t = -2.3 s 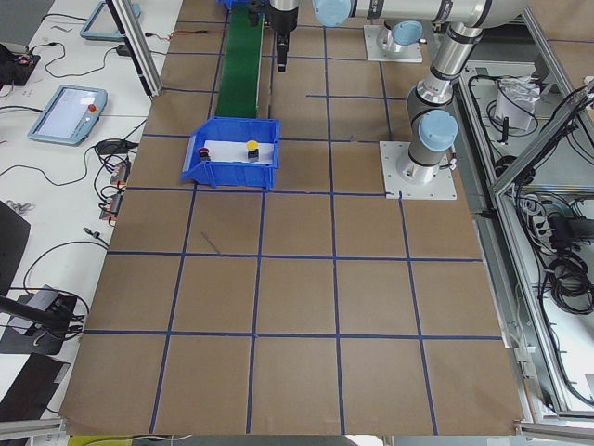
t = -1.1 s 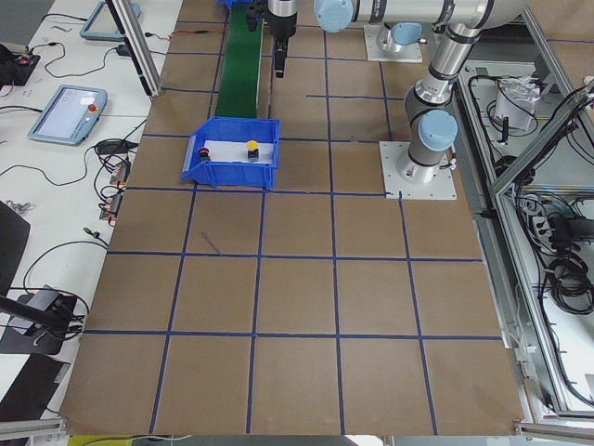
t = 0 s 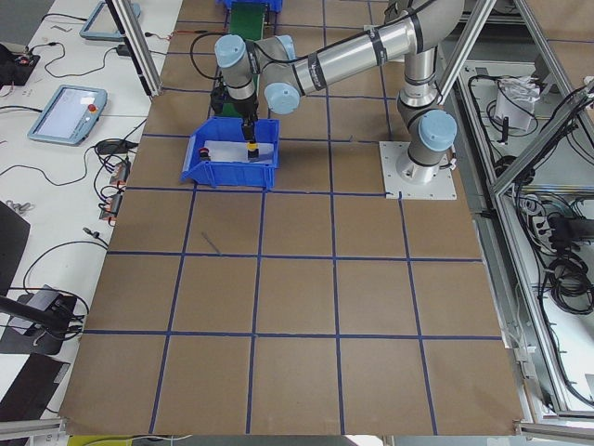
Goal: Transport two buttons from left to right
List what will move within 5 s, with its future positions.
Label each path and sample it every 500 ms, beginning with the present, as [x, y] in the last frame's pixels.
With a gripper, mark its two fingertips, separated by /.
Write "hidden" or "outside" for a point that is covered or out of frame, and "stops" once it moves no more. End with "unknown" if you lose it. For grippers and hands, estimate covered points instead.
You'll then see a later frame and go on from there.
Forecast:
yellow push button: [252, 151] [252, 151] [252, 151] [249, 149] [244, 137] [242, 111] [240, 86] [239, 92] hidden hidden hidden
robot's left gripper: [253, 142]/[255, 122] [246, 157]/[248, 137] [251, 159]/[253, 142] [252, 158]/[254, 146] [241, 142]/[243, 134] [240, 102]/[242, 95] [240, 90]/[241, 84] [238, 97]/[240, 92] [237, 98]/[241, 85] [240, 85]/[246, 69] [220, 113]/[235, 98]

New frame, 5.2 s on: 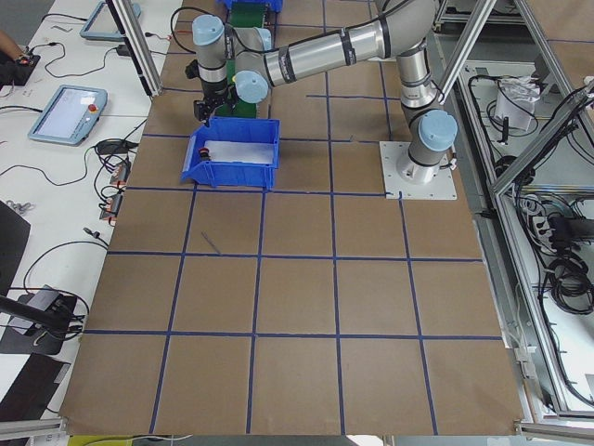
yellow push button: hidden hidden [238, 79] [238, 77] [239, 74] [239, 73] [239, 71] [239, 69] [240, 67] stops
robot's left gripper: [208, 126]/[229, 114] [198, 143]/[223, 140] [196, 157]/[221, 155] [196, 161]/[221, 159] [197, 162]/[222, 159] [194, 164]/[219, 161] [196, 165]/[220, 163] [201, 161]/[226, 158] [206, 161]/[230, 158] [204, 162]/[226, 160] [207, 159]/[219, 158]

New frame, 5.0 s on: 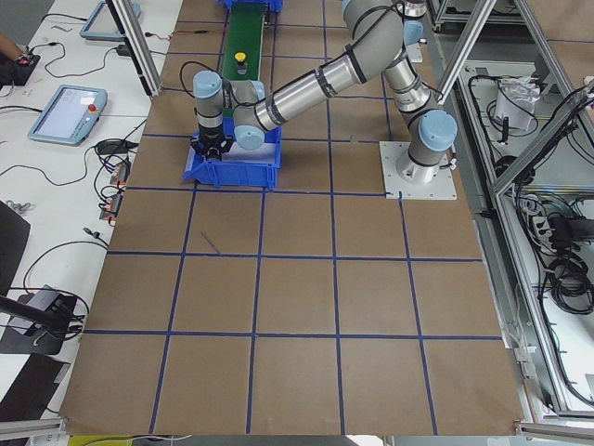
yellow push button: [241, 62] [241, 60] hidden hidden hidden hidden hidden hidden hidden [243, 44] [243, 43]
red push button: [212, 154] [217, 132] [225, 104] [233, 86] [237, 87] [237, 92] [238, 95] [238, 94] [238, 92] stops
robot's left gripper: [208, 160]/[219, 159] [209, 140]/[221, 139] [220, 106]/[233, 106] [231, 86]/[242, 84] [233, 93]/[239, 86] [237, 102]/[238, 94] [239, 102]/[240, 95] [243, 99]/[244, 83] [268, 67]/[270, 50] [294, 62]/[297, 44] [294, 61]/[295, 43]
robot's right gripper: outside outside outside outside outside outside outside outside [259, 2]/outside [262, 11]/[244, 5] [259, 22]/[240, 19]

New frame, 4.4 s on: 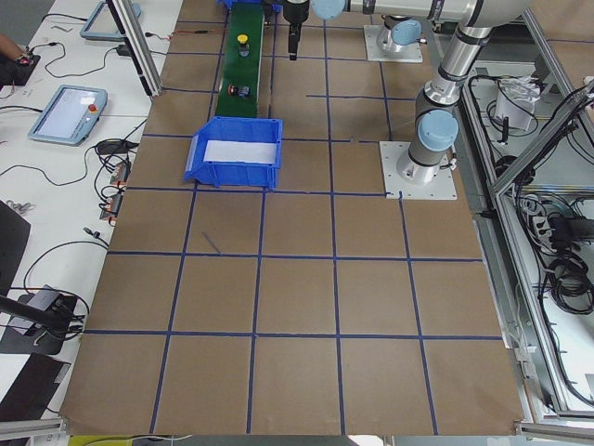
red push button: [239, 90] [239, 88] [239, 86] [239, 84] [239, 82] [239, 79] [240, 77] [240, 75] [240, 73] stops
robot's right gripper: [261, 8]/[244, 1] [260, 20]/[241, 17] [258, 29]/[238, 26] [254, 33]/[235, 30] [251, 39]/[232, 36] [252, 41]/[232, 38] [250, 41]/[237, 40] [240, 28]/[230, 26] outside outside outside

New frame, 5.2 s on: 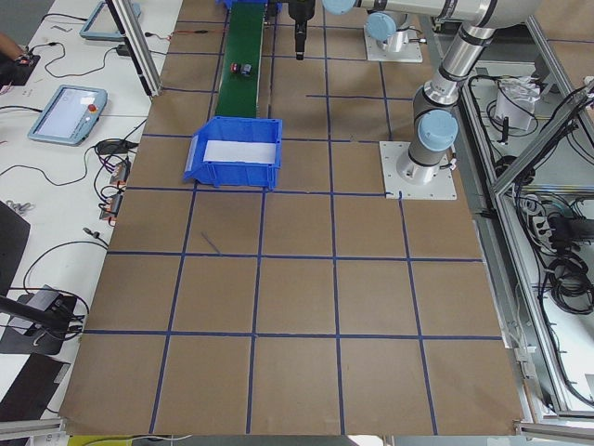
red push button: [240, 69] [241, 66] [241, 64] [241, 63] [241, 61] [242, 59] [242, 57] [242, 55] stops
robot's right gripper: outside outside outside outside outside outside outside [245, 16]/[242, 5] [245, 24]/[247, 12] [244, 40]/[250, 27] [242, 53]/[249, 41]

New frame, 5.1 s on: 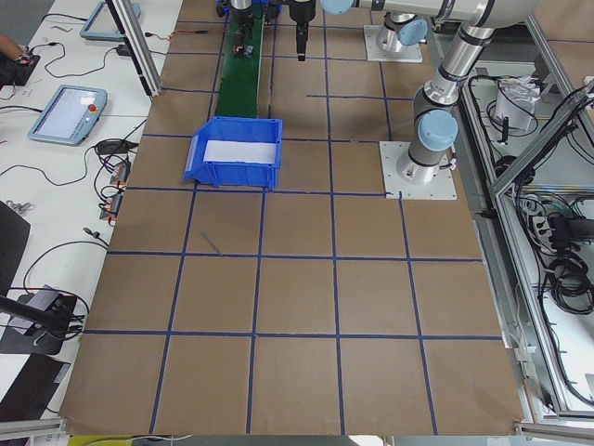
red push button: [243, 50] [242, 37] [241, 24] hidden hidden hidden hidden hidden hidden hidden hidden
robot's left gripper: [301, 61]/[303, 43] [300, 61]/[302, 43] [300, 61]/[302, 43] [300, 60]/[302, 42] [300, 60]/[302, 42] [297, 59]/[299, 41] [290, 60]/[292, 43] [286, 65]/[287, 47] stops
robot's right gripper: [242, 54]/[250, 42] [245, 56]/[249, 49] [243, 41]/[245, 35] outside outside outside outside outside outside outside outside

